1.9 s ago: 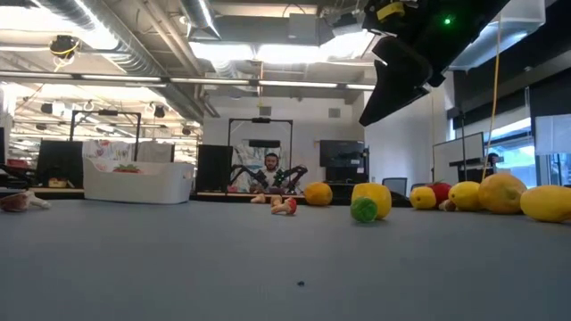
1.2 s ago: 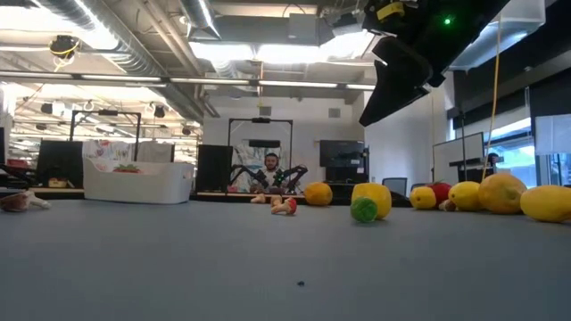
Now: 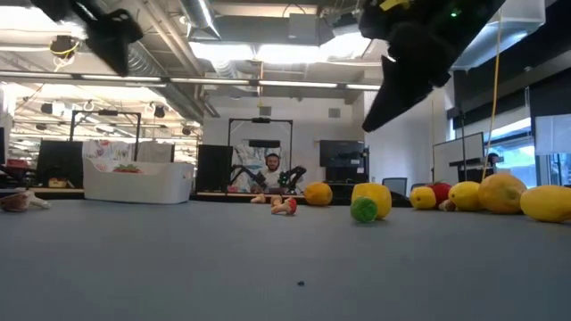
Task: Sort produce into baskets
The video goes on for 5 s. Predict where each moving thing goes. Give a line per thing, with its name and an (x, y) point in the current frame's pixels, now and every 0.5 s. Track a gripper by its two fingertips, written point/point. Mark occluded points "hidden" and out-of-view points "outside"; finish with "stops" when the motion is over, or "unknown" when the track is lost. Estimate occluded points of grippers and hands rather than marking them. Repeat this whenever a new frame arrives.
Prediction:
small green lime: (364, 210) (364, 210) (364, 210) (367, 203) (398, 170) (469, 118) hidden hidden hidden hidden hidden
robot's left gripper: (124, 75)/(62, 22) (187, 63)/(158, 40) (199, 51)/(167, 28) (200, 50)/(169, 26) (206, 43)/(176, 16) (215, 33)/(184, 8) (222, 39)/(199, 17) (224, 41)/(203, 22) stops
robot's right gripper: (366, 131)/(370, 131) (364, 162)/(360, 158) (365, 218)/(361, 207) (364, 214)/(363, 212) (394, 169)/(392, 169) (503, 108)/(499, 111) outside outside outside outside outside

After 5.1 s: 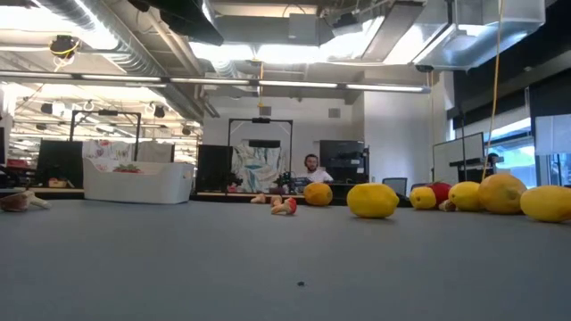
red-capped toy mushroom: (285, 207) (285, 207) (285, 207) (285, 207) (286, 206) (286, 206) (293, 194) (304, 174) (326, 149) (402, 108) (529, 92)
robot's right gripper: outside (477, 87)/(487, 96) (366, 108)/(377, 109) (304, 160)/(317, 161) (283, 200)/(298, 201) (289, 205)/(297, 204) (291, 205)/(294, 204) (297, 193)/(298, 193) (333, 143)/(334, 143) (403, 103)/(403, 104) (550, 83)/(548, 86)

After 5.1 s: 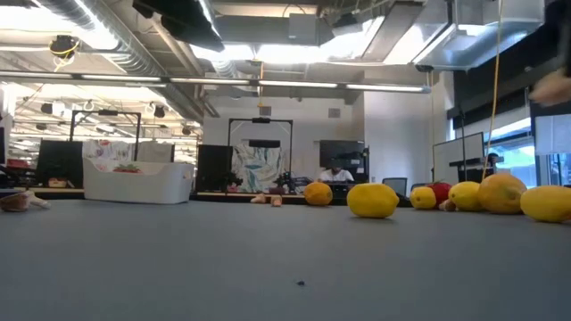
robot's right gripper: outside outside outside outside outside (452, 102)/(462, 107) (420, 117)/(434, 121) (374, 126)/(397, 131) (361, 166)/(381, 159) (364, 197)/(379, 187) (373, 201)/(383, 194)

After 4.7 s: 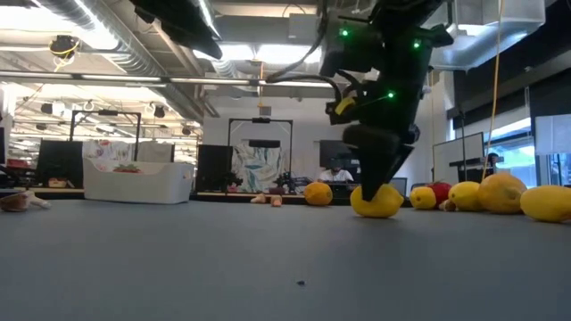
yellow lemon: (377, 201) (380, 201) (357, 148) (303, 82) (279, 54) (272, 45) (269, 44) (254, 53) hidden hidden hidden
robot's left gripper: (222, 57)/(210, 38) (222, 57)/(211, 38) (227, 54)/(219, 34) (241, 53)/(236, 30) (265, 55)/(262, 34) (268, 46)/(266, 33) (267, 44)/(266, 34) (258, 53)/(256, 43) (189, 64)/(181, 54) (15, 48)/outside outside
robot's right gripper: (366, 200)/(380, 191) (377, 203)/(384, 197) (358, 154)/(363, 150) (297, 73)/(304, 76) (279, 50)/(286, 56) (270, 37)/(277, 46) (272, 41)/(280, 48) (270, 39)/(284, 54) (290, 57)/(299, 74) (294, 62)/(303, 78) (290, 80)/(300, 79)

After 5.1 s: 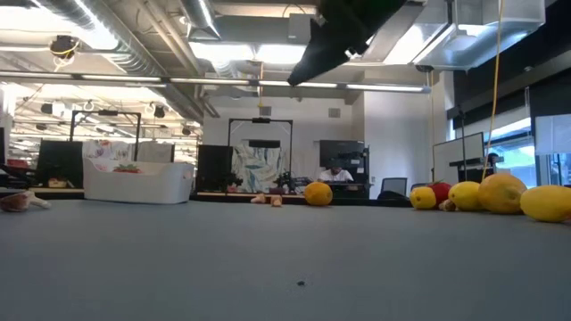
robot's left gripper: outside outside outside outside outside (127, 89)/(87, 57) (191, 79)/(172, 53) (199, 75)/(183, 48) (203, 80)/(191, 56) stops
robot's right gripper: (291, 86)/(301, 84) (301, 114)/(309, 110) (298, 112)/(306, 111) (298, 112)/(306, 112) (294, 108)/(307, 112) (300, 120)/(320, 121) (316, 147)/(336, 147) (314, 172)/(333, 172) (315, 180)/(335, 182) (314, 200)/(333, 201) (312, 198)/(329, 198)

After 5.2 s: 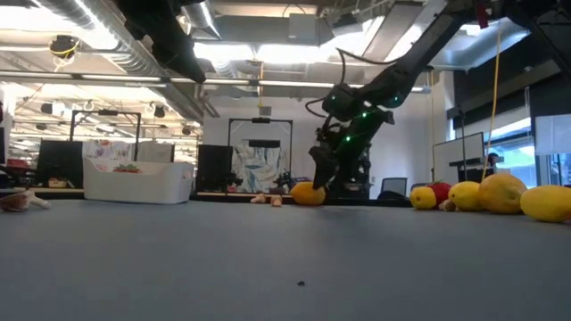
orange mango: (308, 193) (309, 193) (308, 193) (306, 192) (302, 176) (276, 130) (251, 91) (227, 54) (227, 45) (173, 48) hidden
robot's left gripper: (203, 81)/(192, 57) (204, 80)/(193, 57) (204, 80)/(192, 57) (204, 80)/(192, 57) (201, 80)/(192, 54) (201, 83)/(201, 61) (205, 83)/(211, 61) (227, 65)/(231, 45) (229, 58)/(230, 45) (175, 63)/(172, 43) outside
robot's right gripper: (315, 187)/(332, 188) (298, 176)/(314, 175) (305, 195)/(319, 194) (308, 195)/(316, 194) (305, 176)/(312, 176) (286, 129)/(289, 133) (252, 82)/(253, 90) (238, 51)/(240, 63) (234, 43)/(238, 59) (286, 79)/(283, 95) (291, 94)/(287, 108)

